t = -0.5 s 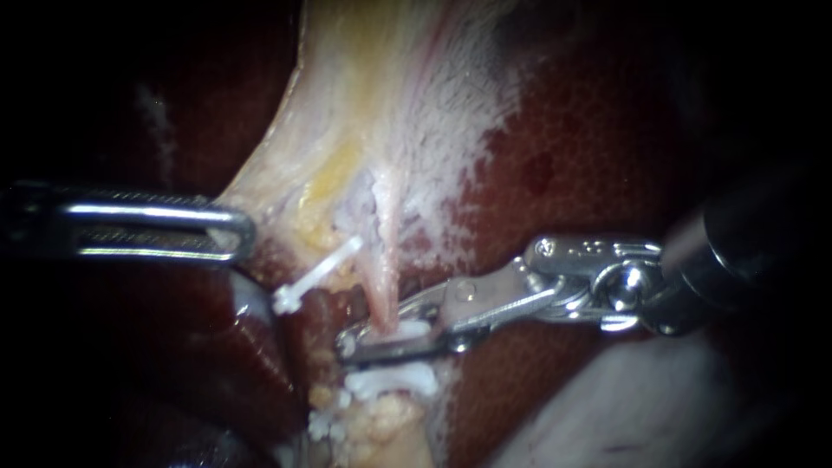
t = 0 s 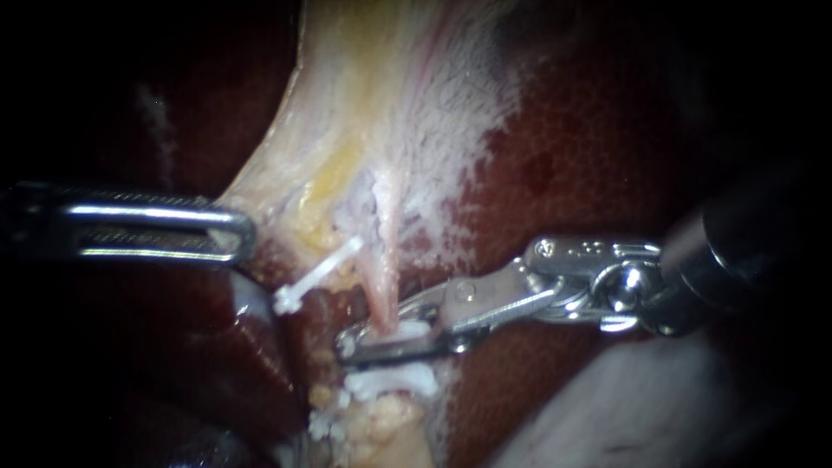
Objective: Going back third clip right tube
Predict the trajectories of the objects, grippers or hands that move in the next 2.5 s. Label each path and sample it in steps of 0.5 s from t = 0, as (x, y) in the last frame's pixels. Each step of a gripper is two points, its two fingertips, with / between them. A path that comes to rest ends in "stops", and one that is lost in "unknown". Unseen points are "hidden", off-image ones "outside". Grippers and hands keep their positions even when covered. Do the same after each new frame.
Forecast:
white surgical clip: (386, 338) (387, 325) (389, 320) (394, 316) (399, 312) (403, 309)
yellowish gallbladder: (342, 138) (342, 137) (342, 137) (348, 135) (354, 134) (359, 133)
left gripper: (251, 229)/(247, 252) (251, 226)/(247, 250) (251, 226)/(247, 250) (272, 234)/(268, 256) (294, 241)/(290, 262) (311, 247)/(307, 266)
right gripper: (345, 338)/(345, 359) (356, 311)/(363, 380) (404, 269)/(413, 351) (439, 256)/(448, 343) (473, 243)/(482, 334) (501, 233)/(510, 328)

